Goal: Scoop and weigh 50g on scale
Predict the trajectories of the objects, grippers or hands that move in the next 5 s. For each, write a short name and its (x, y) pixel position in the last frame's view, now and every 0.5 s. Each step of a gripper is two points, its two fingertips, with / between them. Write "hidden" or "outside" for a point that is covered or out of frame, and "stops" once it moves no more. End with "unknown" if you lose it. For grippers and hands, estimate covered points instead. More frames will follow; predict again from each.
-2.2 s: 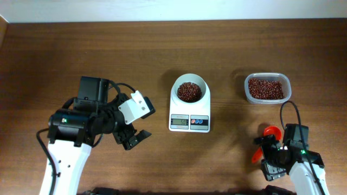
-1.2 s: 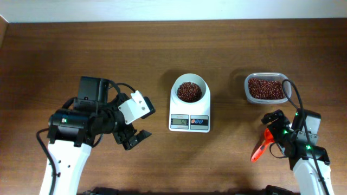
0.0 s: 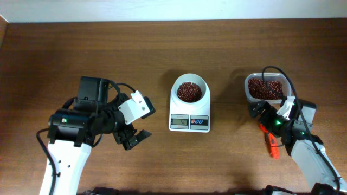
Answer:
robot's right gripper: (249, 105)/(264, 118) (261, 99)/(282, 111) (267, 106)/(291, 116) (260, 123)/(286, 131) (245, 125)/(272, 121) (249, 132)/(278, 128) (254, 125)/(283, 123) (250, 118)/(278, 116) (246, 119)/(273, 116) (251, 117)/(279, 116) (251, 118)/(280, 116)

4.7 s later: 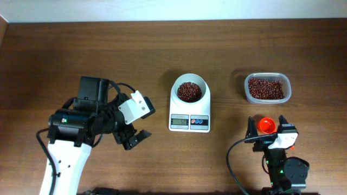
robot's left gripper: (136, 108)/(150, 134) (136, 108)/(150, 134) (136, 108)/(150, 134) (130, 129)/(145, 154) (109, 151)/(133, 180) (100, 166)/(129, 190) (107, 180)/outside (107, 183)/outside (97, 116)/(130, 128) (95, 116)/(125, 118) (96, 118)/(125, 119)

